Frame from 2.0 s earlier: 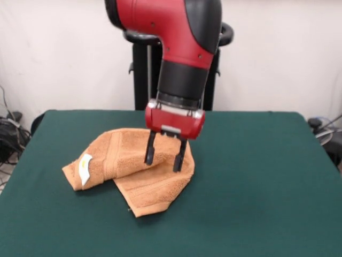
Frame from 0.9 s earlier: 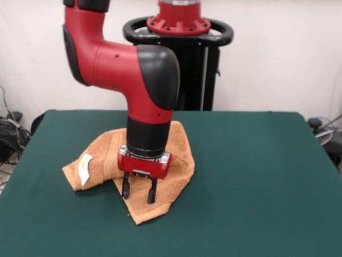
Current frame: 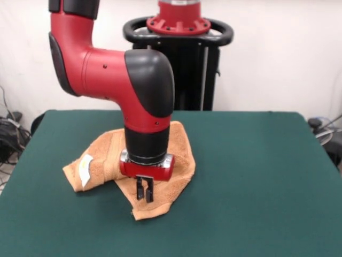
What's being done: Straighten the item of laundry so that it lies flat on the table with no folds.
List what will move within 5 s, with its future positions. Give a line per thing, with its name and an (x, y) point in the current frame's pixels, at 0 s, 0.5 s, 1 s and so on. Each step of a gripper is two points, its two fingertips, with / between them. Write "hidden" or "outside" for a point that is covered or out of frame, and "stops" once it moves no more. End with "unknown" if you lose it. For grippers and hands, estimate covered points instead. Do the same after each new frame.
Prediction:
orange towel: (139, 164) (149, 170) (181, 179) (219, 182) (196, 171) (165, 149) (155, 144) (169, 140) (200, 140) (223, 148) (212, 143)
robot gripper: (140, 200)/(150, 202) (168, 202)/(177, 203) (223, 195)/(233, 194) (257, 172)/(266, 169) (194, 134)/(202, 136) (138, 103)/(146, 105) (135, 84)/(142, 86) (173, 80)/(181, 81) (223, 75)/(232, 74) (236, 73)/(245, 72) (179, 63)/(188, 64)

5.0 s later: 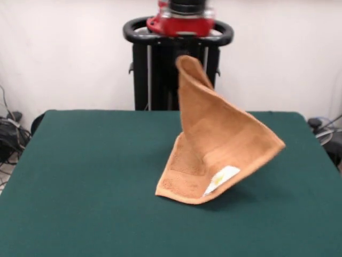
orange towel: (212, 143) (196, 142) (194, 152) (194, 154) (194, 154) (194, 154) (192, 154) (189, 152) (189, 152) (201, 156) (209, 158)
robot gripper: (179, 63)/(188, 64) (166, 61)/(174, 62) (203, 66)/(212, 66) (237, 82)/(245, 82) (218, 112)/(227, 113) (180, 128)/(194, 132) (150, 131)/(170, 139) (134, 137)/(154, 146) (132, 139)/(153, 146) (149, 143)/(171, 148) (165, 145)/(187, 149)

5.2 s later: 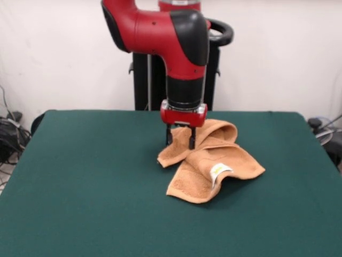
orange towel: (210, 158) (212, 159) (213, 158) (215, 158) (220, 152) (239, 118) (260, 66) (215, 64) (127, 90) (79, 110) (88, 133)
robot gripper: (169, 145)/(191, 149) (179, 150)/(190, 152) (180, 139)/(190, 141) (191, 121)/(201, 124) (223, 92)/(234, 94) (254, 45)/(265, 46) (271, 1)/(282, 2) outside (123, 17)/(132, 22) (64, 40)/(73, 47) (76, 72)/(85, 78)

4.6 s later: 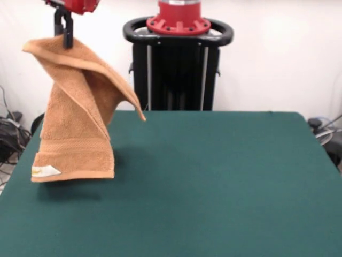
orange towel: (79, 110) (90, 139) (105, 158) (129, 158) (161, 158) (196, 154) (215, 161) (221, 165) stops
robot gripper: (59, 41)/(68, 49) (80, 79)/(90, 86) (138, 124)/(149, 129) (185, 127)/(196, 129) (220, 118)/(231, 119) (253, 107)/(266, 107) (237, 95)/(261, 97) (185, 87)/(214, 92) (123, 107)/(154, 115) (91, 145)/(121, 154) (128, 156)/(155, 163)

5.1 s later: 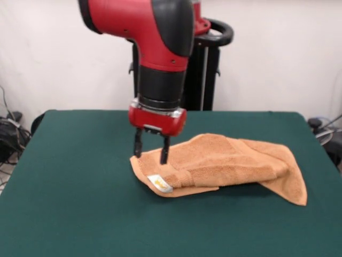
orange towel: (221, 165) (221, 165) (221, 165) (221, 165) (216, 162) (189, 151) (169, 144) stops
robot gripper: (137, 157)/(163, 164) (152, 157)/(177, 164) (147, 167)/(169, 173) (146, 167)/(168, 173) (149, 158)/(158, 161) (129, 129)/(137, 132) (111, 126)/(121, 130) (105, 124)/(121, 128) (103, 106)/(123, 110) (120, 108)/(141, 113) (148, 145)/(170, 149)

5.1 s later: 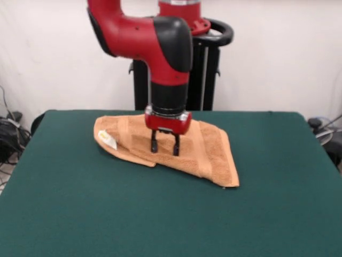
orange towel: (168, 145) (175, 142) (174, 143) (175, 142) (175, 142) (175, 142) (179, 142) (184, 142) (192, 142) (217, 145) (246, 147)
robot gripper: (154, 153)/(176, 156) (169, 145)/(191, 149) (177, 135)/(198, 140) (182, 137)/(201, 143) (182, 137)/(200, 143) (184, 137)/(200, 144) (189, 137)/(203, 144) (196, 138)/(203, 144) (204, 138)/(211, 145) (229, 138)/(236, 145) (258, 137)/(265, 143)

